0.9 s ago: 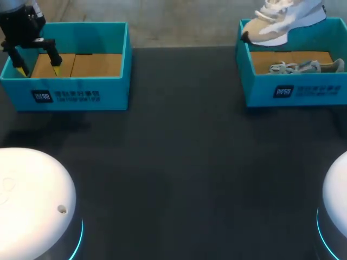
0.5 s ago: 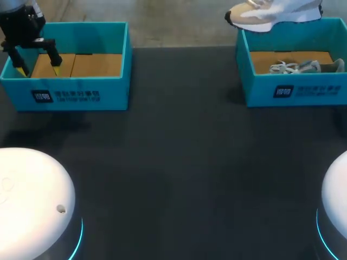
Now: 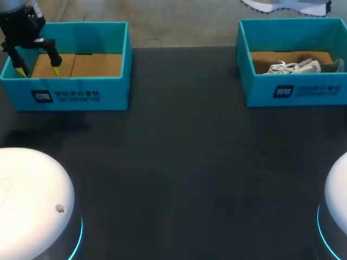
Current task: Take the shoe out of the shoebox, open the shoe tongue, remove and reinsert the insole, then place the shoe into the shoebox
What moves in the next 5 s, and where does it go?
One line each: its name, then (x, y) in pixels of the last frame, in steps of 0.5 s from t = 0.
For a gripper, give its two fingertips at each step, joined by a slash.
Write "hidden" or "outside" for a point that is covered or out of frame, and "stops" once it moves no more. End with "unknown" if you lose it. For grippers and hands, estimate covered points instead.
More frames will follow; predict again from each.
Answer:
white and beige sneaker: (286, 0) (289, 2) (290, 9) (292, 16) (295, 22) (297, 28) (297, 32) (298, 36) (297, 40) (295, 45) (293, 47)
robot's right gripper: outside (332, 1)/(337, 0) (331, 11)/(335, 10) (333, 24)/(337, 23) (333, 21)/(338, 20) (335, 30)/(339, 29) (333, 33)/(337, 32) (333, 36)/(337, 35) (332, 40)/(336, 40) (329, 44)/(333, 43) (327, 49)/(330, 48)

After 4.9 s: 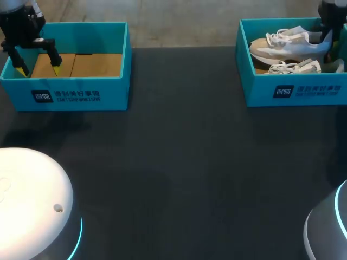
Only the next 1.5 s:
robot's right gripper: (327, 48)/(331, 47) (326, 52)/(330, 51) (323, 55)/(330, 54) (316, 52)/(335, 50)

